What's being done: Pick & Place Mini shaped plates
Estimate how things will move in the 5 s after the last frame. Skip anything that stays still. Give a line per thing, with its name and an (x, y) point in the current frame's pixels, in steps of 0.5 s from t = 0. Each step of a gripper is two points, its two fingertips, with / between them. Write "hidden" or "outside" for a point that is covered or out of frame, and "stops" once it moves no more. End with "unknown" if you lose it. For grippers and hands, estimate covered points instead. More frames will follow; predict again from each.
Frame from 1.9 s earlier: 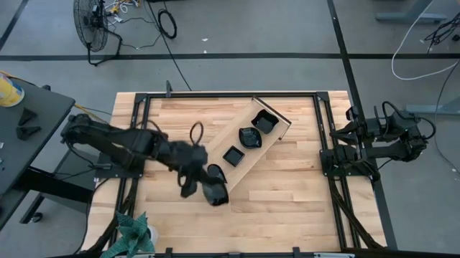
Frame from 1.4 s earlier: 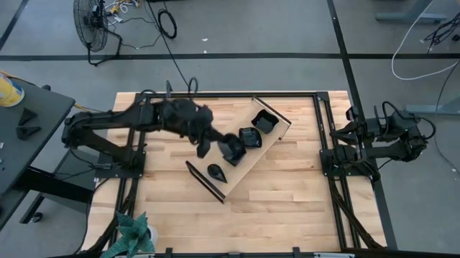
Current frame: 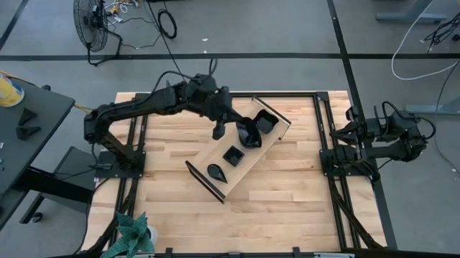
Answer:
robot's left gripper: (243, 119)/(243, 119) (245, 126)/(245, 126) (245, 127)/(245, 127) (246, 127)/(246, 127) (246, 125)/(245, 129) (244, 125)/(244, 129) (229, 129)/(229, 131) (210, 151)/(210, 151) (198, 154)/(198, 154) (192, 158)/(192, 159) (187, 160)/(187, 160)

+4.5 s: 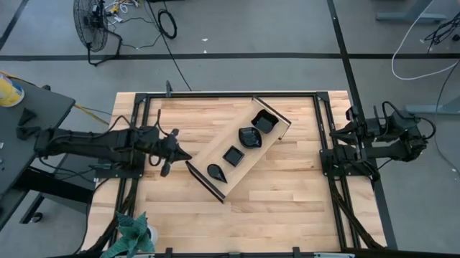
robot's left gripper: (192, 158)/(192, 159) (187, 160)/(187, 160) (185, 160)/(185, 160) (182, 160)/(182, 161) (179, 158)/(179, 159) stops
robot's right gripper: (330, 134)/(330, 134) (330, 134)/(330, 134) (330, 134)/(330, 134) (330, 134)/(330, 134) (330, 134)/(330, 134) (330, 134)/(330, 134) (330, 134)/(330, 134) (330, 134)/(330, 134) (325, 137)/(325, 136) (308, 141)/(308, 140) (293, 151)/(292, 150)

